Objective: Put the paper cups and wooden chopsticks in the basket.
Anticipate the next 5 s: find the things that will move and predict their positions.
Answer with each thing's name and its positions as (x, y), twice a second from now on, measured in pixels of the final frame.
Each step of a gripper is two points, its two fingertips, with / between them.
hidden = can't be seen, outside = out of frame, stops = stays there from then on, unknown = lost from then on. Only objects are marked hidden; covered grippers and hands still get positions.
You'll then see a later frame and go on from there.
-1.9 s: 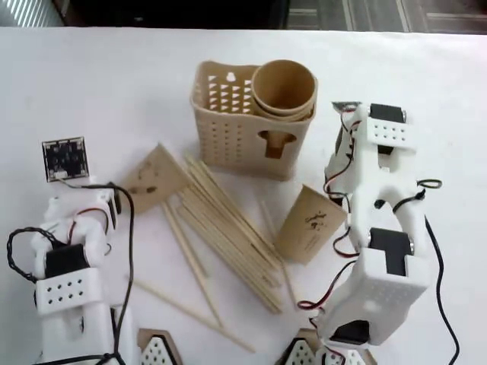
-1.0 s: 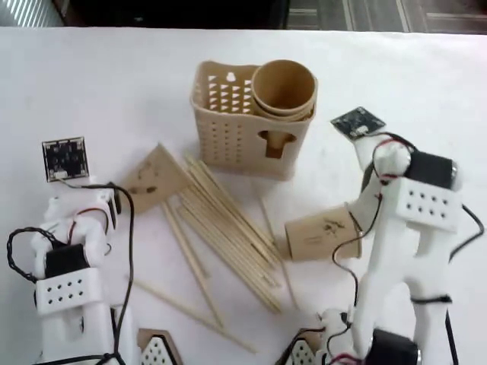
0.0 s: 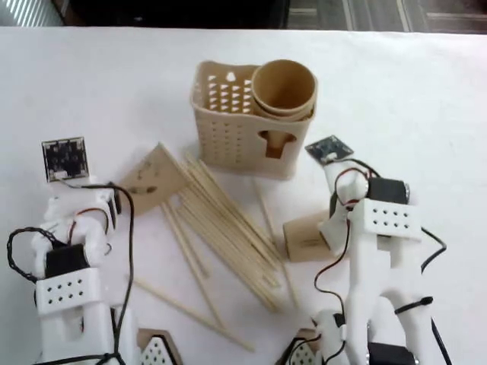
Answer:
brown paper cup: (321, 234) (313, 210) (313, 210) (322, 209) (337, 209) (352, 208) (345, 157) (332, 93) (319, 60) (304, 74) (288, 87)
left gripper: (107, 204)/(116, 202) (107, 204)/(116, 202) (107, 204)/(116, 202) (106, 200)/(115, 198) (104, 194)/(113, 191) (102, 188)/(111, 184) (102, 188)/(111, 183) (102, 188)/(111, 184) (100, 188)/(111, 183) (97, 186)/(112, 181) (93, 185)/(113, 179)
right gripper: (332, 251)/(364, 219) (330, 243)/(358, 208) (332, 242)/(358, 208) (332, 238)/(359, 204) (331, 231)/(360, 198) (329, 223)/(362, 191) (318, 175)/(358, 148) (304, 115)/(352, 96) (297, 97)/(349, 81) (301, 140)/(349, 122) (304, 182)/(350, 162)

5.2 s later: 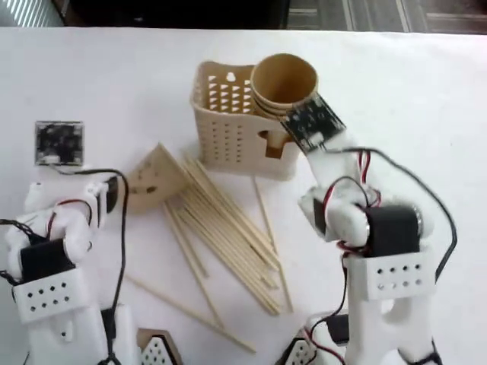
brown paper cup: (151, 181) (151, 181) (152, 181) (156, 184) (155, 192) (150, 195) (143, 182) (144, 180) (160, 191) stops
left gripper: (91, 184)/(113, 178) (104, 180)/(133, 191) (118, 176)/(153, 205) (133, 177)/(164, 214) (133, 183)/(162, 220) (125, 186)/(158, 224) (108, 182)/(156, 212) (104, 186)/(166, 208) (124, 192)/(185, 218) (129, 195)/(188, 220) (127, 195)/(188, 220)
right gripper: (306, 199)/(350, 179) (322, 214)/(357, 201) (335, 225)/(362, 219) (335, 225)/(362, 219) (335, 226)/(362, 220) (335, 227)/(362, 221) (322, 213)/(350, 206) (277, 182)/(307, 172) (221, 172)/(250, 158) (190, 180)/(212, 166) (185, 181)/(199, 172)

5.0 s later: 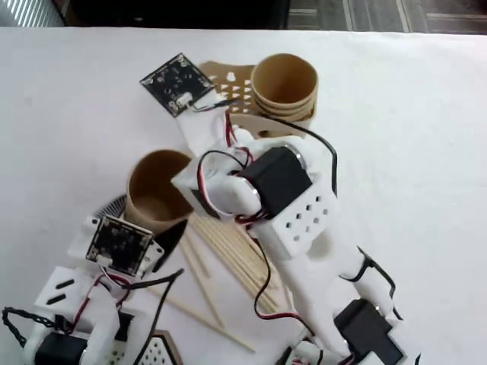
brown paper cup: (161, 192) (182, 163) (204, 135) (228, 118) (253, 104) (279, 90) (284, 88) (284, 88) (283, 92) stops
left gripper: (127, 195)/(188, 220) (119, 201)/(190, 223) (112, 208)/(191, 227) (107, 206)/(186, 220) (103, 202)/(178, 212) (100, 198)/(170, 203) (99, 198)/(169, 202) (99, 198)/(169, 202) (99, 198)/(169, 202) (93, 198)/(163, 200) (85, 199)/(156, 198)
right gripper: (185, 181)/(199, 172) (206, 156)/(220, 148) (228, 131)/(241, 123) (247, 112)/(261, 104) (265, 95)/(282, 86) (284, 78)/(302, 68) (282, 53)/(310, 53) (280, 71)/(307, 71) (273, 92)/(295, 88) (261, 138)/(283, 129) (248, 190)/(271, 176)

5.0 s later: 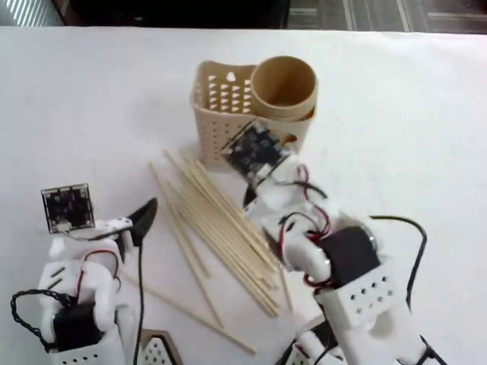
pair of wooden chopsticks: (222, 227) (222, 227) (222, 227) (222, 227) (222, 227) (223, 229) (223, 228) (217, 203) (187, 128) (203, 56) (212, 45)
wooden chopstick: (227, 236) (227, 236) (227, 236) (227, 236) (227, 236) (228, 236) (230, 232) (229, 220) (229, 215) stops
left gripper: (85, 199)/(156, 198) (86, 199)/(139, 198) (83, 199)/(107, 198) (78, 201)/(94, 198) stops
right gripper: (248, 190)/(271, 176) (224, 225)/(247, 209) (209, 230)/(233, 212) (203, 227)/(229, 207) (200, 235)/(227, 214) (205, 237)/(225, 221) (212, 231)/(222, 222) (213, 207)/(221, 201) (191, 146)/(201, 141) (195, 50)/(208, 46) (206, 43)/(218, 40)

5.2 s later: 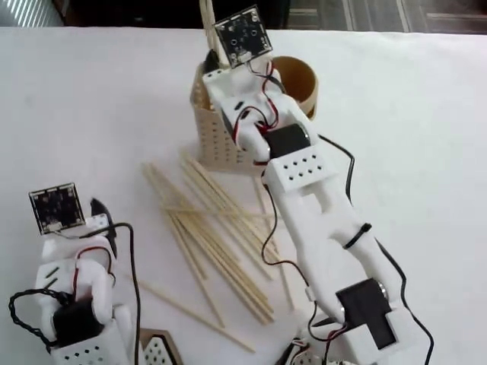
pair of wooden chopsticks: (213, 47) (215, 97) stops
wooden chopstick: (193, 264) (193, 264) (193, 264) (193, 264) (193, 264) (193, 266) (189, 273) (178, 274) (146, 270) (139, 242) (131, 214)
wooden chopstick: (175, 221) (175, 221) (175, 221) (175, 221) (175, 221) (174, 222) (170, 223) (162, 220) (148, 211) (146, 181) (143, 151)
wooden chopstick: (190, 313) (190, 313) (190, 313) (190, 313) (190, 313) (190, 314) (187, 316) (179, 321) (162, 332) (165, 324) (169, 317)
left gripper: (78, 201)/(92, 198) (79, 200)/(94, 198) (85, 199)/(94, 198) (112, 199)/(121, 198) (143, 211)/(159, 213) (166, 234)/(192, 239) (162, 240)/(186, 247) (159, 236)/(175, 241) (145, 233)/(153, 235) (141, 209)/(149, 211) (137, 186)/(144, 187)
right gripper: (211, 49)/(222, 47) (232, 97)/(256, 91) (265, 198)/(288, 190) (291, 214)/(312, 208) (298, 210)/(320, 205) stops

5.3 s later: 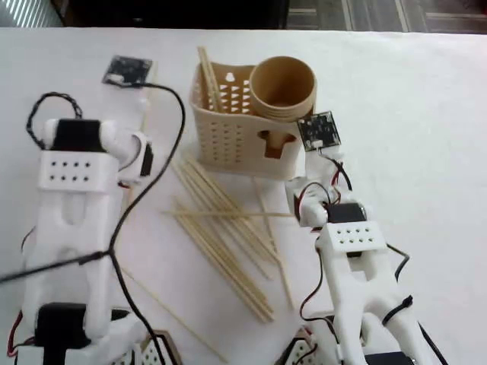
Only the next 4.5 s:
wooden chopstick: (127, 198) (151, 138) (189, 80) hidden hidden (240, 96) stops
wooden chopstick: (142, 133) (160, 75) (189, 24) (199, 28) (207, 70) (211, 100) stops
wooden chopstick: (170, 312) (166, 317) stops
left gripper: (134, 172)/(142, 173) (153, 95)/(162, 97) (186, 15)/(197, 18) (190, 1)/(209, 2) (193, 29)/(214, 31) (172, 73)/(191, 76) (123, 123)/(139, 124) (96, 155)/(109, 154) (81, 182)/(91, 181) (72, 198)/(81, 197)
right gripper: (298, 210)/(320, 205) (298, 210)/(320, 205) (298, 210)/(320, 205) (298, 210)/(320, 205) (298, 210)/(320, 205) (298, 210)/(320, 205) (298, 210)/(320, 205) (283, 216)/(304, 209) (244, 231)/(264, 218) (221, 240)/(240, 224)

